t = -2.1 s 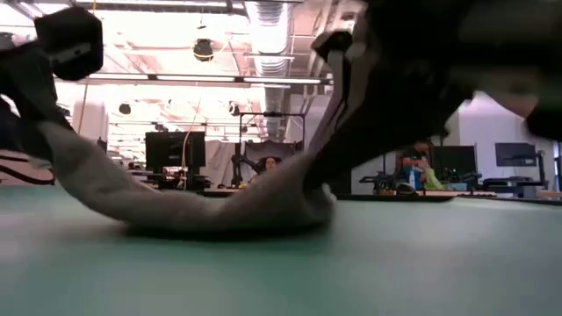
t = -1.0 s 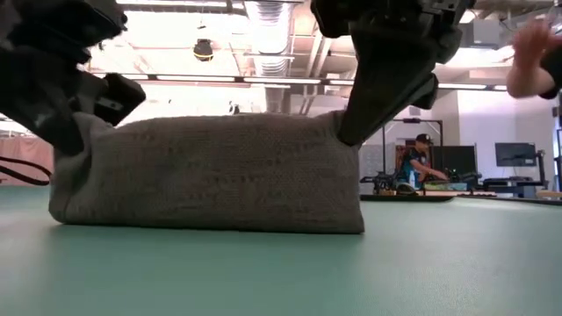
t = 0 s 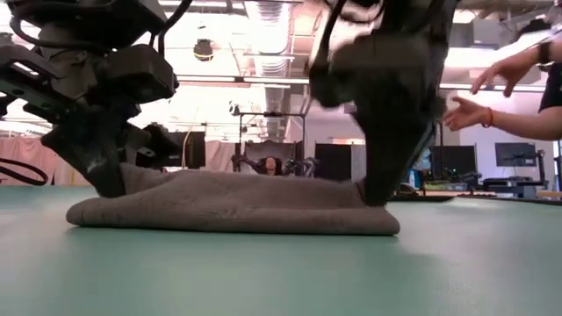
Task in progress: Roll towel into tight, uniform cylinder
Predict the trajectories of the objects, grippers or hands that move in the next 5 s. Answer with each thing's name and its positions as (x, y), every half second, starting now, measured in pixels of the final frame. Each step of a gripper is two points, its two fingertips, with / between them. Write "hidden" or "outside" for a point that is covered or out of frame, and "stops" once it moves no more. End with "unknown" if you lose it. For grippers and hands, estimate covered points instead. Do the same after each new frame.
grey woven towel: (234, 203) (223, 201) (221, 191) (218, 189) (217, 189) (215, 187) (212, 183) (213, 183) (215, 187) (226, 194) (228, 196)
robot's left gripper: (112, 204)/(112, 204) (137, 198)/(128, 197) (161, 161)/(131, 155) (160, 161)/(122, 155) (161, 161)/(121, 155) (146, 155)/(104, 143) (136, 124)/(86, 113) (137, 67)/(72, 66) (158, 132)/(107, 145) (189, 161)/(157, 171) (187, 165)/(154, 171)
robot's right gripper: (392, 215)/(393, 215) (389, 214)/(389, 214) (368, 143)/(364, 145) (319, 82)/(312, 94) (294, 98)/(283, 106) (278, 180)/(274, 172) (284, 190)/(283, 182) (280, 190)/(281, 183) (280, 190)/(281, 183) (279, 186)/(279, 179) (353, 138)/(315, 123)

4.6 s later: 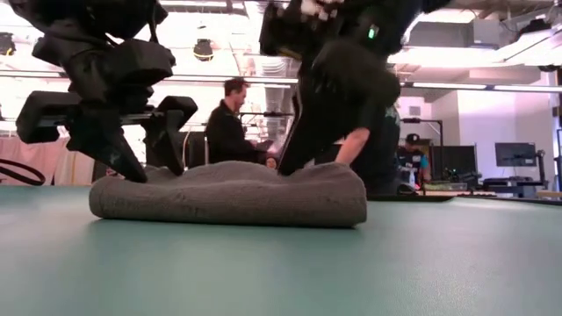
grey woven towel: (228, 196) (227, 196) (226, 196) (224, 199) (223, 194) (229, 180) (246, 190) (246, 188) (247, 179) (278, 186) (287, 187)
robot's left gripper: (189, 163)/(157, 172) (186, 167)/(153, 172) (186, 167)/(152, 172) (181, 168)/(145, 171) (177, 167)/(138, 168) (161, 163)/(115, 156) (157, 135)/(108, 120) (186, 140)/(148, 144) (175, 211)/(160, 210) (178, 159)/(171, 157) (202, 61)/(201, 61)
robot's right gripper: (281, 169)/(279, 164) (362, 159)/(316, 132) (341, 200)/(308, 167) (341, 215)/(317, 193) (334, 215)/(332, 213) (313, 137)/(312, 138) (349, 190)/(349, 191) (336, 167)/(336, 168) (328, 151)/(329, 153) (370, 182)/(371, 182) (362, 186)/(363, 186)

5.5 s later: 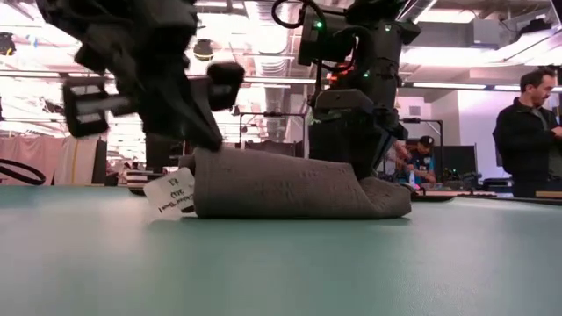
grey woven towel: (290, 186) (293, 194) (290, 192) (282, 192) (276, 191) (272, 191) (272, 195) (245, 196) (241, 196) stops
robot's left gripper: (230, 133)/(230, 133) (245, 186)/(245, 186) (239, 192)/(239, 192) (234, 194)/(234, 194) (221, 200)/(221, 200) (218, 199)/(218, 199) (209, 204)/(209, 204) (175, 205)/(175, 205) stops
robot's right gripper: (358, 186)/(359, 186) (356, 185)/(358, 186) (363, 139)/(362, 140) (377, 162)/(362, 158) (376, 165)/(356, 156) (331, 149)/(318, 141) (342, 193)/(330, 186) (341, 180)/(332, 176) (377, 170)/(354, 159) (363, 206)/(333, 177) (368, 209)/(336, 180)

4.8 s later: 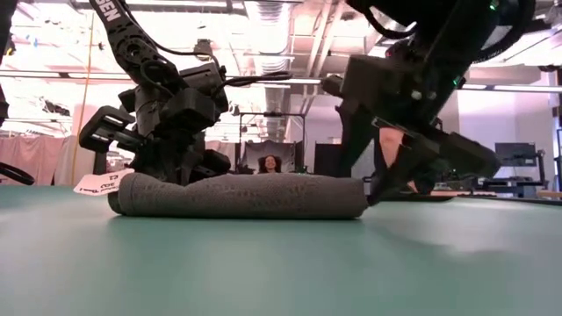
grey woven towel: (239, 197) (239, 197) (236, 197) (235, 194) (250, 178) (259, 178) (270, 181) (281, 182) (284, 179) (279, 181) (271, 183)
robot's left gripper: (172, 205)/(172, 205) (173, 204)/(173, 204) (174, 204)/(174, 204) (187, 190)/(186, 190) (235, 154)/(235, 154) (249, 184)/(249, 184) (243, 217)/(243, 217) (230, 219)/(230, 219) stops
robot's right gripper: (371, 206)/(337, 178) (359, 207)/(328, 179) (350, 211)/(322, 188) (339, 227)/(338, 226) (338, 152)/(338, 152) (345, 162)/(344, 162) (374, 176)/(374, 176) (378, 162)/(378, 162) (376, 168)/(376, 168) (357, 170)/(357, 170) (342, 185)/(342, 185)

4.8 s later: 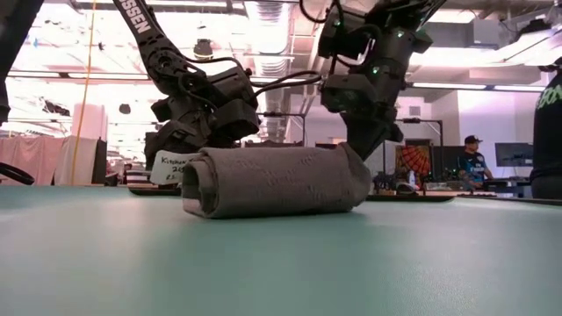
grey woven towel: (276, 182) (263, 184) (262, 184) (260, 191) (260, 187) (252, 190) (220, 197) (185, 193) (174, 190) (169, 189) (169, 189)
robot's left gripper: (226, 218)/(226, 218) (232, 200)/(232, 200) (248, 76)/(248, 76) (258, 175)/(258, 175) (243, 193)/(243, 193) (226, 201)/(226, 201) (162, 212)/(162, 212) (116, 216)/(116, 216) (137, 186)/(137, 186) (220, 119)/(220, 119) (226, 173)/(226, 173)
robot's right gripper: (345, 170)/(346, 170) (335, 203)/(335, 203) (333, 202)/(334, 202) (329, 201)/(330, 201) (345, 154)/(347, 159) (306, 120)/(303, 128) (303, 208)/(304, 210) (278, 125)/(281, 129) (268, 154)/(275, 154) (270, 157)/(276, 157) (269, 151)/(278, 153)

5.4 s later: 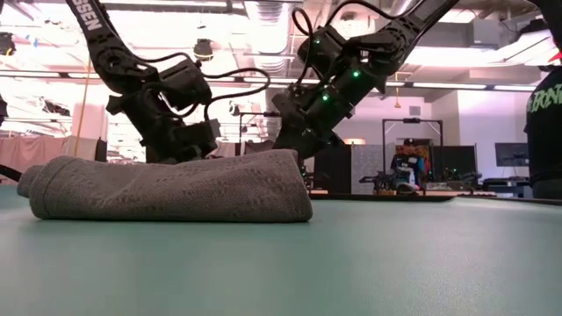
grey woven towel: (169, 189) (158, 190) (149, 190) (149, 190) (149, 190) (149, 190) (149, 190) (149, 190) (149, 190) (148, 195) (145, 201)
robot's left gripper: (206, 209)/(206, 209) (212, 210)/(212, 210) (212, 209)/(212, 209) (213, 209)/(213, 209) (214, 208)/(214, 208) (213, 209)/(213, 209) (214, 208)/(214, 208) (223, 120)/(223, 120) (120, 22)/(120, 22) (117, 157)/(117, 157) (147, 175)/(147, 175)
robot's right gripper: (270, 154)/(286, 161) (292, 178)/(309, 182) (277, 180)/(295, 186) (270, 195)/(277, 197) (228, 146)/(234, 150) (281, 186)/(288, 185) (302, 198)/(309, 197) (326, 185)/(325, 183) (305, 60)/(297, 67) (292, 161)/(283, 158) (311, 159)/(302, 153)

